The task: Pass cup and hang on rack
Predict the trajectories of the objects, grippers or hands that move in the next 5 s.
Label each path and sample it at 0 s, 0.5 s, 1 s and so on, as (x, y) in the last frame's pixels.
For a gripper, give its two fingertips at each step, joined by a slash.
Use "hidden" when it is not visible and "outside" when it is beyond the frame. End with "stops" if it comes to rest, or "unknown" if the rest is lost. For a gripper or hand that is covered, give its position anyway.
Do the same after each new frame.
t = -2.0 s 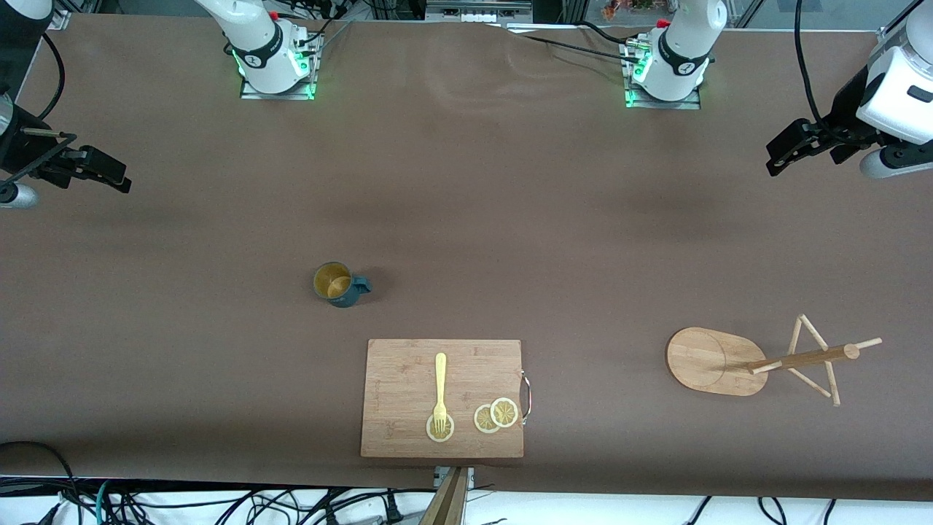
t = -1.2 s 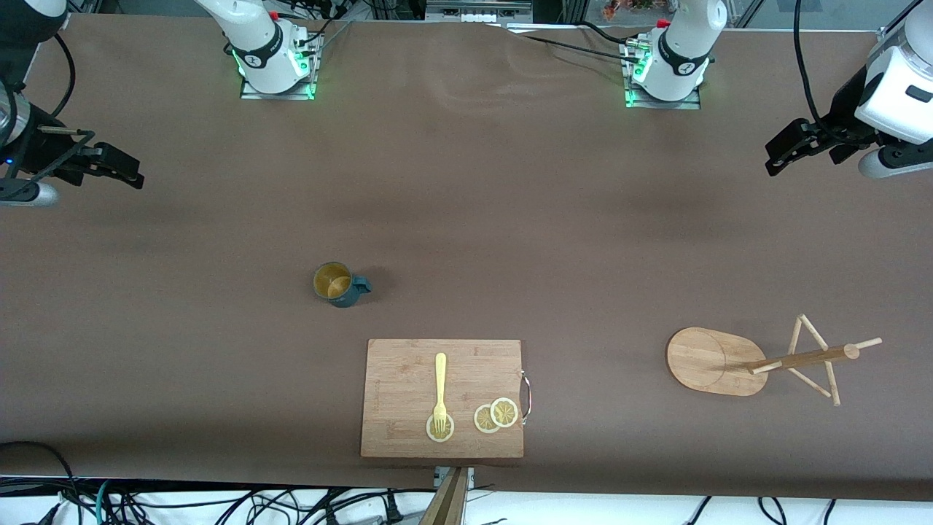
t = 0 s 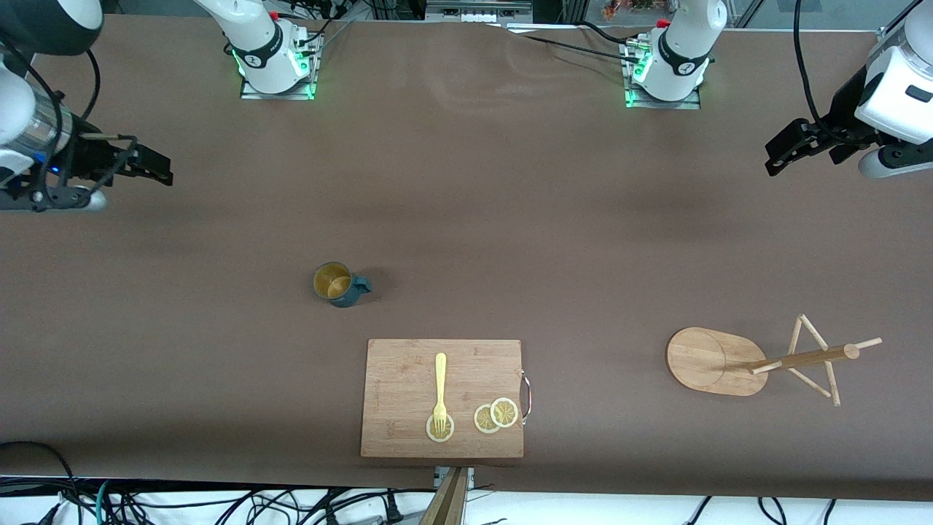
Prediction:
teal cup with yellow interior: (340, 284) (340, 284) (340, 284) (340, 284) (344, 284) (362, 281) (456, 246) (507, 249) (514, 247) stops
robot's right gripper: (113, 181)/(168, 180) (188, 230)/(239, 229) (268, 265)/(312, 268) (294, 277)/(324, 282) (321, 277)/(323, 278) (333, 277)/(335, 278) (436, 233)/(438, 234) (487, 241)/(489, 241) (494, 237)/(507, 241) (458, 234)/(498, 244) (352, 229)/(400, 237)

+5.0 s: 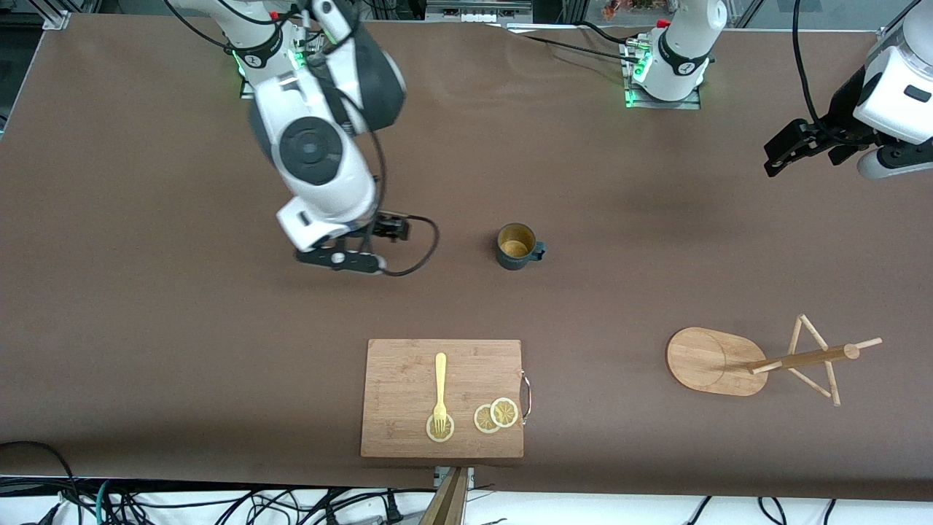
robot's left gripper: (770, 170)/(829, 159) (740, 182)/(797, 175) (704, 182)/(760, 179) (724, 201)/(774, 196) (702, 227)/(747, 225) (657, 228)/(693, 236) (626, 226)/(648, 254) (604, 220)/(615, 258) (589, 216)/(592, 254) (562, 232)/(563, 270) (547, 234)/(548, 271)
robot's right gripper: (341, 229)/(389, 237) (190, 215)/(245, 225) (132, 209)/(189, 221) (95, 216)/(152, 221) (83, 211)/(138, 211) (58, 186)/(112, 189) (56, 181)/(111, 184) (59, 182)/(115, 184) (63, 182)/(119, 184) stops

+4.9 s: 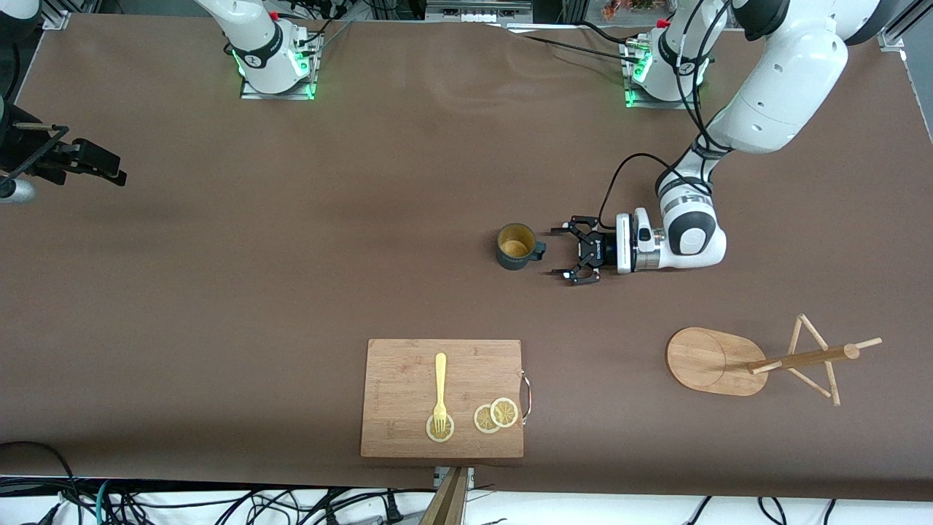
teal cup with yellow interior: (518, 246) (517, 247) (516, 248) (538, 244) (603, 233) (660, 229) (716, 224) (751, 239) (777, 261) (788, 280) (794, 297)
robot's left gripper: (550, 233)/(551, 271) (536, 235)/(537, 271) (530, 245)/(530, 260) (537, 250)/(537, 258) (620, 231)/(619, 240) (701, 214)/(700, 224) (743, 209)/(738, 216) (770, 226)/(763, 231) (798, 246)/(790, 248) (817, 271)/(806, 272) (827, 292)/(816, 293)

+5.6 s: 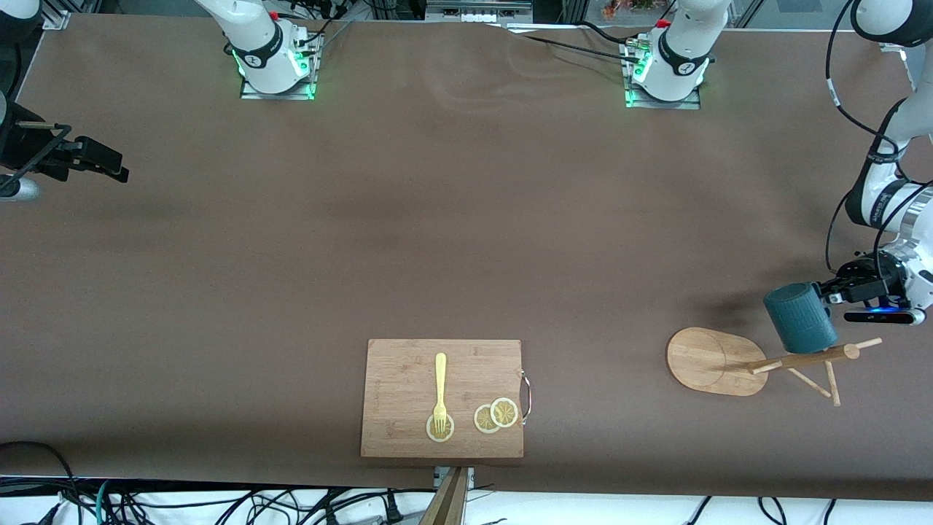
robot's left gripper: (818, 303)/(807, 304) (816, 309)/(805, 309) (819, 309)/(800, 309) (856, 298)/(812, 300) (896, 256)/(866, 262) outside (892, 119)/(930, 139) (810, 83)/(866, 100) (771, 155)/(827, 155) (737, 153)/(792, 150) (753, 151)/(810, 147)

